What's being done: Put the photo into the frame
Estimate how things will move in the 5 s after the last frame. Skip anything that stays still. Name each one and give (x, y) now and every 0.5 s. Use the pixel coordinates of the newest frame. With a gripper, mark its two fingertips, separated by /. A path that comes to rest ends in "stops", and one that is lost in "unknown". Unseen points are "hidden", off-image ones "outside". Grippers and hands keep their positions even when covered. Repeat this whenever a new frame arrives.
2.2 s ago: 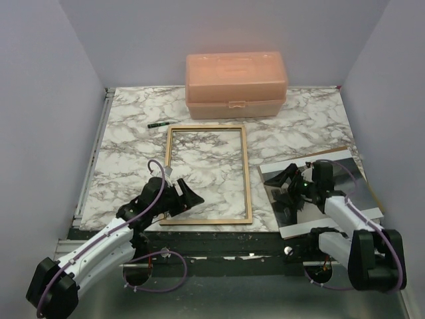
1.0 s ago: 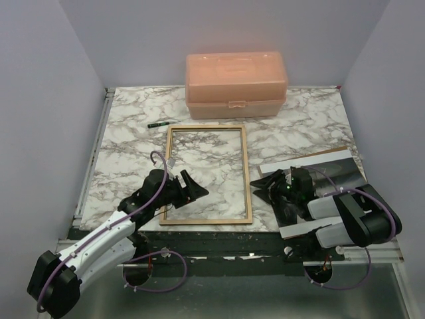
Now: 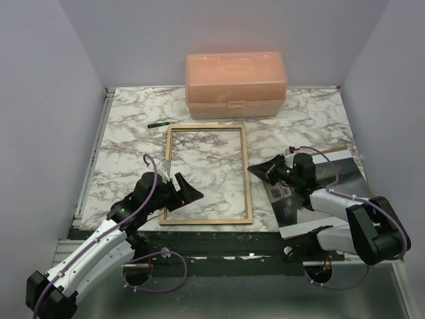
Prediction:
wooden picture frame: (206, 173) (200, 178) stops
clear glass pane: (311, 185) (300, 187) (296, 187) (302, 187) (311, 189) (317, 191) (317, 190) (316, 189) (310, 185) (292, 174) (275, 165)
robot's left gripper: (190, 200)/(202, 195) (180, 186)/(193, 181) (179, 193)/(195, 188) (180, 199)/(195, 194) (181, 200)/(196, 195) (184, 200)/(198, 194) (184, 199)/(197, 194) (183, 199)/(197, 195) (183, 200)/(197, 195) (170, 203)/(187, 197) (151, 208)/(167, 200)
robot's right gripper: (249, 168)/(249, 169) (248, 174)/(248, 174) (252, 187)/(253, 187) (252, 169)/(268, 174) (254, 184)/(267, 194) (252, 182)/(257, 191) (248, 178)/(251, 185) (246, 178)/(246, 180) (248, 175)/(248, 175) (261, 158)/(261, 158) (269, 153)/(269, 153)

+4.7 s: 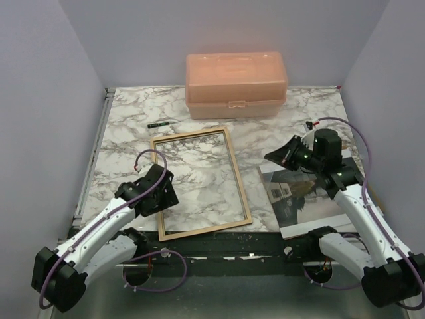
wooden picture frame: (197, 180) (197, 180) (201, 176) (208, 177) (217, 180) (221, 178) (224, 178) (224, 178) (224, 178) (223, 178) (224, 182)
clear glass pane: (280, 169) (270, 162) (262, 157) (259, 156) (258, 158) (253, 162) (250, 164) (247, 165) (243, 166) stops
robot's left gripper: (157, 209)/(175, 202) (155, 207)/(168, 201) (163, 201)/(167, 200) (170, 198)/(174, 197) (174, 198)/(178, 198) (180, 196)/(184, 195) (176, 194)/(192, 193) (175, 203)/(190, 201) (176, 210)/(186, 208) (181, 209)/(184, 209) (182, 215)/(184, 214)
robot's right gripper: (266, 156)/(267, 156) (270, 151)/(270, 151) (271, 144)/(271, 144) (275, 144)/(275, 144) (276, 150)/(276, 150) (273, 157)/(273, 157) (271, 160)/(271, 161) (269, 164)/(269, 164) (264, 162)/(264, 162) stops

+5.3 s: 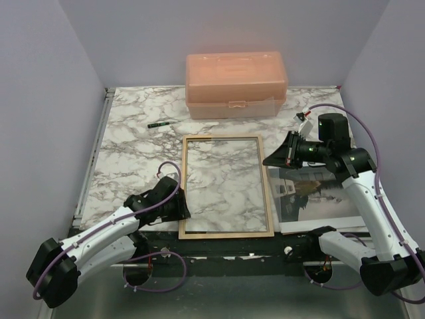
clear glass pane: (243, 166) (242, 166) (237, 168) (233, 170) (231, 172) (229, 172) (227, 172) (224, 172) stops
robot's left gripper: (179, 216)/(189, 215) (181, 209)/(194, 207) (179, 206)/(187, 204) (177, 207)/(183, 205) stops
robot's right gripper: (264, 162)/(265, 162) (264, 162)/(264, 162) (258, 161)/(258, 161) (254, 163)/(255, 163) (253, 164)/(253, 164) (251, 162)/(251, 162) (248, 161)/(249, 161) (243, 161)/(243, 161) stops

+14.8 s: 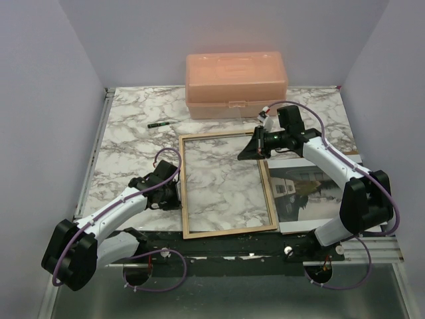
clear glass pane: (220, 173) (221, 175) (222, 177) (223, 179) stops
robot's left gripper: (178, 207)/(181, 206) (178, 207)/(180, 206) (178, 207)/(180, 206) (178, 207)/(180, 206) (178, 207)/(180, 206) (178, 207)/(180, 206) (178, 207)/(180, 206) (178, 207)/(180, 206) (178, 207)/(180, 206) (174, 207)/(182, 205) (176, 207)/(190, 204)
robot's right gripper: (238, 158)/(238, 158) (241, 160)/(241, 160) (244, 164)/(244, 164) (246, 168)/(246, 168) (248, 174)/(248, 174) (247, 176)/(252, 178) (245, 177)/(259, 182) (242, 180)/(260, 184) (245, 182)/(265, 185) (250, 181)/(271, 184) (254, 191)/(273, 195)

